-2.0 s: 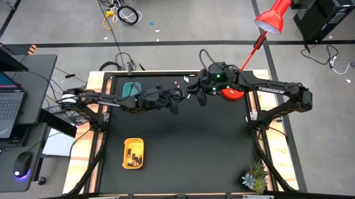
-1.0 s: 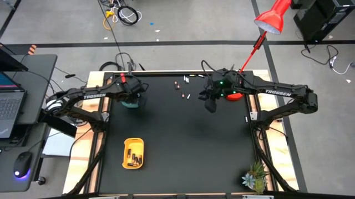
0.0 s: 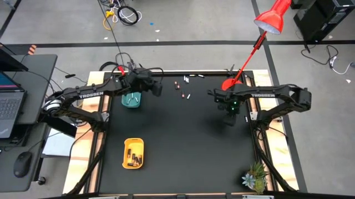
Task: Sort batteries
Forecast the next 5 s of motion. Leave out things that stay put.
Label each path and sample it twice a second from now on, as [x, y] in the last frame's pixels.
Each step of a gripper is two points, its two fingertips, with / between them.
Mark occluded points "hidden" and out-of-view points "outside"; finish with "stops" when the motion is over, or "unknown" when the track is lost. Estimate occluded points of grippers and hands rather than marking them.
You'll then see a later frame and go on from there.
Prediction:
robot's left gripper: [158, 82]/[161, 83] [158, 85]/[161, 86] [158, 87]/[161, 89] [159, 86]/[161, 88] [160, 84]/[163, 85] [161, 80]/[164, 80] [166, 85]/[168, 86] [167, 85]/[169, 87] [168, 81]/[170, 83] stops
robot's right gripper: [231, 121]/[234, 115] [238, 120]/[242, 115] [240, 119]/[245, 115] [239, 116]/[244, 112] [238, 116]/[243, 113] [236, 114]/[241, 111] [236, 112]/[242, 110] [243, 109]/[249, 108] [241, 115]/[245, 112] [242, 122]/[246, 116] [240, 123]/[246, 114]

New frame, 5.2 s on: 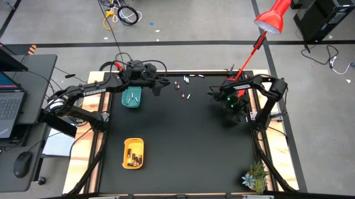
small white battery: [246, 119] [246, 119] [247, 120] [247, 120] [247, 120] [245, 121] [240, 125] [239, 126] [240, 126] hidden hidden
robot's right gripper: [240, 122]/[246, 113] [240, 123]/[246, 115] [235, 126]/[241, 121] [246, 123]/[252, 116] [243, 121]/[249, 116] [240, 125]/[245, 120] [233, 125]/[238, 121] [226, 122]/[232, 118] [236, 127]/[241, 123] [237, 131]/[239, 129] [224, 124]/[224, 124]

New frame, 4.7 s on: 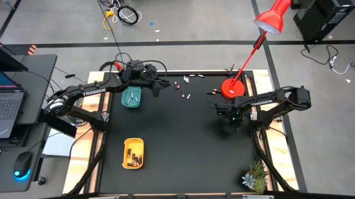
robot's left gripper: [169, 82]/[170, 84] [169, 82]/[170, 84] [173, 82]/[173, 85] [178, 76]/[178, 79] [182, 80]/[182, 82] [175, 75]/[176, 76] [140, 89]/[141, 90] [132, 98]/[134, 99] [134, 95]/[138, 96] [149, 83]/[151, 84] [153, 81]/[156, 82]
robot's right gripper: [235, 129]/[235, 129] [212, 120]/[213, 120] [187, 102]/[187, 101] [179, 88]/[180, 87] [178, 85]/[178, 85] [179, 90]/[181, 88] [184, 90]/[187, 87] [184, 88]/[186, 85] [183, 87]/[186, 84] [182, 88]/[185, 85] [186, 85]/[188, 83]

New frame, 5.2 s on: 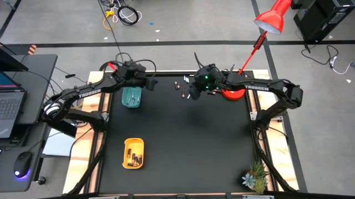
black and copper battery: [211, 93] hidden hidden [211, 93] [211, 93] hidden hidden hidden hidden [174, 80] hidden
robot's left gripper: [155, 81]/[158, 82] [160, 87]/[162, 88] [161, 86]/[164, 87] [161, 84]/[164, 86] [161, 85]/[164, 86] [161, 85]/[164, 86] [161, 85]/[164, 86] [162, 86]/[164, 87] [166, 88]/[168, 89] [169, 79]/[171, 81] [172, 80]/[174, 84]
robot's right gripper: [189, 87]/[192, 84] [202, 99]/[206, 95] [209, 95]/[212, 91] [206, 89]/[210, 85] [207, 92]/[209, 87] [208, 94]/[209, 90] [209, 98]/[209, 96] [204, 99]/[204, 98] [190, 95]/[190, 94] [175, 81]/[176, 80] [171, 81]/[171, 80]

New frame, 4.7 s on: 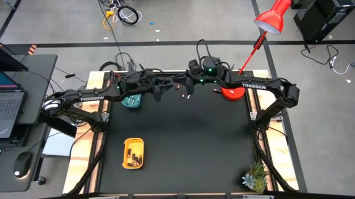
black and copper battery: [174, 80] hidden hidden hidden [132, 145] stops
robot's left gripper: [170, 81]/[172, 85] [174, 81]/[176, 84] [175, 85]/[176, 86] [149, 122]/[149, 122] [127, 147]/[127, 148] [129, 148]/[131, 149] [134, 152]/[137, 153] [150, 134]/[150, 132] [163, 105]/[163, 103] [162, 96]/[162, 94] [162, 95]/[162, 94]
robot's right gripper: [173, 79]/[173, 78] [170, 82]/[171, 81] [170, 85]/[171, 83] [173, 88]/[174, 85] [176, 87]/[177, 83] [176, 87]/[177, 83] [176, 87]/[177, 83] [184, 89]/[186, 85] [209, 84]/[212, 80] [214, 89]/[216, 85] [214, 91]/[216, 87]

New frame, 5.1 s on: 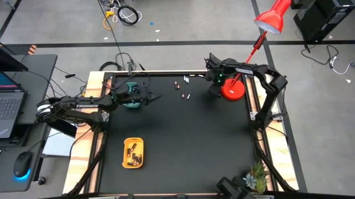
black and copper battery: [219, 95] hidden hidden hidden hidden hidden hidden hidden hidden hidden [179, 85]
robot's right gripper: [214, 91]/[216, 87] [214, 100]/[214, 96] [216, 110]/[216, 106] [211, 108]/[211, 108] [211, 115]/[211, 113] [206, 128]/[208, 122] [213, 127]/[215, 122] [218, 117]/[222, 114] [220, 115]/[221, 114] [209, 113]/[210, 112] [182, 89]/[183, 88]

